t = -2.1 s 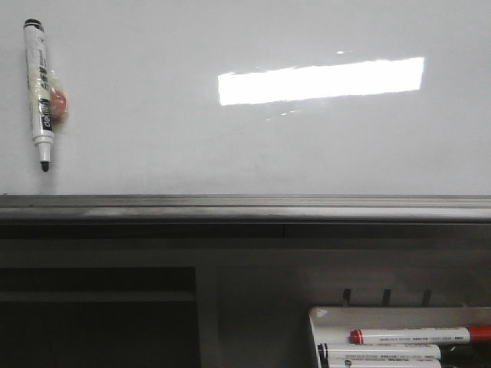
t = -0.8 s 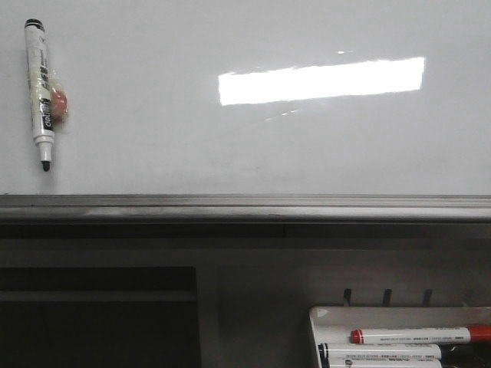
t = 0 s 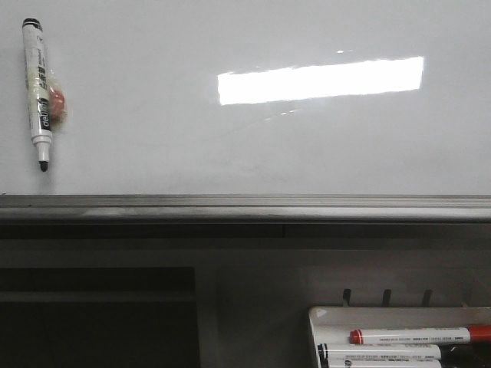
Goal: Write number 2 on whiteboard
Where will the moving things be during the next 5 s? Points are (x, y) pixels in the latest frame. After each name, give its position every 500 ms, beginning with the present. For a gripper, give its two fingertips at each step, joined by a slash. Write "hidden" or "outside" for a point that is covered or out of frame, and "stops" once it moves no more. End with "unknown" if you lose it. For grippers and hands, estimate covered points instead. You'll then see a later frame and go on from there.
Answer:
black-tipped white marker with taped red magnet: (40, 95) (40, 95) (40, 95) (40, 95) (43, 94) (76, 80) (148, 33) (109, 67) (95, 102) (105, 101) (135, 86)
left gripper: outside outside outside (42, 70)/(9, 39) (79, 122)/(43, 81) (86, 134)/(73, 96) (139, 115)/(105, 69) (84, 147)/(58, 90) (74, 176)/(49, 112) (60, 176)/(41, 110) (30, 166)/(25, 91)
right gripper: outside outside outside outside outside outside outside (207, 114)/(229, 87) (118, 55)/(146, 55) (135, 62)/(157, 59) (168, 46)/(185, 48)

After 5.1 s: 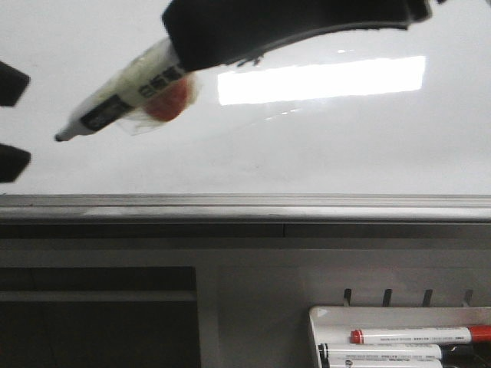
black-tipped white marker with taped red magnet: (142, 83) (201, 16) (166, 29) (173, 14) (230, 24) (173, 94) (218, 106) (216, 96) (163, 80) (127, 73) (100, 63)
left gripper: (23, 164)/(21, 87) outside outside outside outside outside outside outside (114, 170)/(93, 102) (107, 151)/(83, 106) (86, 143)/(62, 106)
right gripper: (175, 43)/(192, 46) (233, 1)/(246, 1) (184, 6)/(197, 5) (190, 0)/(203, 0) (249, 10)/(262, 10) (183, 74)/(198, 71) (234, 84)/(248, 82) (237, 67)/(251, 65) (184, 42)/(200, 43) (146, 32)/(163, 36) (146, 31)/(163, 35)

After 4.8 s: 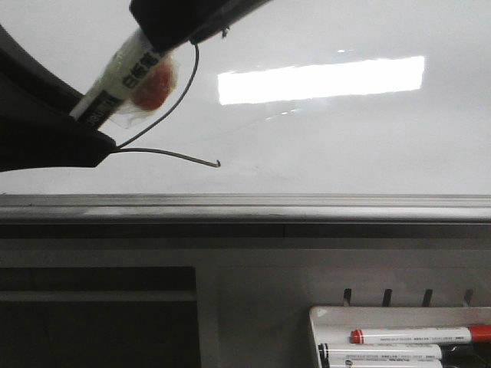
black-tipped white marker with taped red magnet: (127, 73) (57, 48) (25, 80) (38, 86) (51, 92) (53, 91) (56, 89) stops
left gripper: (107, 150)/(83, 106) (52, 132)/(27, 107) (43, 148)/(37, 83) (57, 149)/(38, 74) (71, 150)/(38, 66) outside outside outside outside outside outside

